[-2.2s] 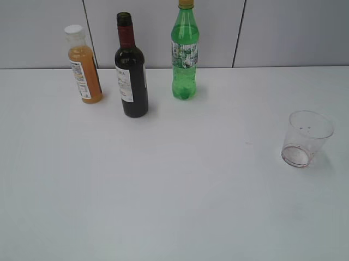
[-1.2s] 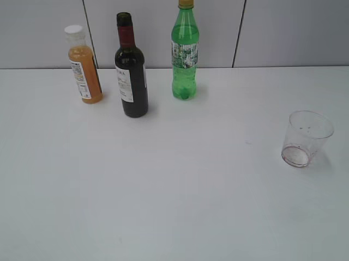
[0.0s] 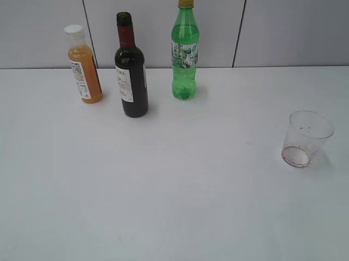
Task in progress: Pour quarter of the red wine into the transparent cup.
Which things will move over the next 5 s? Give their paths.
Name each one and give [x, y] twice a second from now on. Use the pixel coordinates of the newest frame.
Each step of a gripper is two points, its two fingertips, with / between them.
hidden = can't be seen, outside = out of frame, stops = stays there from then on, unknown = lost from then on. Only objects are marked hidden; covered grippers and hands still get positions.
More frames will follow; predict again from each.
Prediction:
transparent cup: [306, 139] [306, 139] [306, 139] [306, 139] [306, 139] [306, 139] [306, 138] [305, 137] [295, 129] [256, 106] [201, 107]
robot's right gripper: outside outside [322, 148]/outside [301, 161]/[335, 156] [293, 160]/[326, 157] [284, 164]/[315, 161] [278, 154]/[307, 151] [273, 149]/[300, 146] [272, 148]/[295, 143] [227, 119]/[241, 103] [177, 129]/[184, 106]

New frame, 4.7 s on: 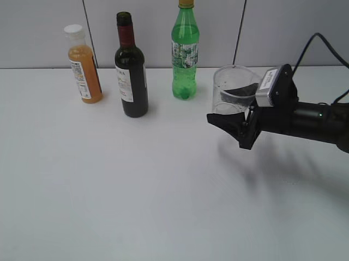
transparent cup: [234, 95] [176, 116] [154, 123] [153, 135] stops
robot's right gripper: [207, 117]/[218, 97] [157, 138]/[161, 115] [138, 147]/[140, 124] [140, 162]/[141, 140] [142, 165]/[143, 139] [168, 165]/[168, 141] [192, 134]/[195, 111] [221, 73]/[238, 58] [292, 20]/[323, 12] [330, 24]/outside [346, 19]/outside

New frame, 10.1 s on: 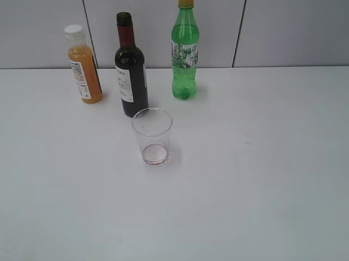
robot's left gripper: outside outside outside/[21, 49] [44, 69]/[74, 80] [73, 79]/[100, 91] [96, 76]/[120, 89] [111, 75]/[135, 87] [121, 74]/[144, 85] [130, 71]/[153, 81] [130, 72]/[153, 82] [132, 73]/[152, 81]

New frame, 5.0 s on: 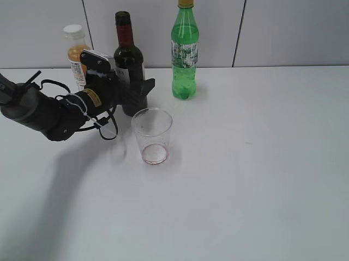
red wine bottle: [130, 67] [129, 67] [127, 66] [122, 67] [105, 55] [90, 77] [84, 88] [80, 91] [81, 96] [82, 98] [82, 99]
robot's left gripper: [132, 73]/[152, 81] [133, 73]/[151, 81] [130, 73]/[148, 80] [126, 74]/[145, 81] [106, 61]/[128, 70] [77, 86]/[102, 99] [68, 82]/[92, 102] [64, 80]/[83, 103] [65, 82]/[79, 106] stops

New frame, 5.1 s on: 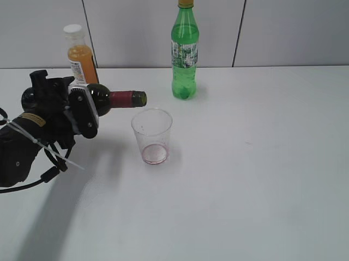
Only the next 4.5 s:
red wine bottle: [82, 99] [82, 101] [82, 100] [81, 99] [83, 99] [88, 100] [96, 81] [104, 57] [115, 48] [125, 59]
robot's left gripper: [68, 80]/[77, 106] [69, 80]/[76, 106] [68, 76]/[75, 102] [68, 76]/[75, 102] [69, 76]/[76, 102] [74, 82]/[85, 107] [80, 76]/[105, 93] [99, 56]/[122, 64] [123, 52]/[143, 60] [130, 66]/[148, 74]

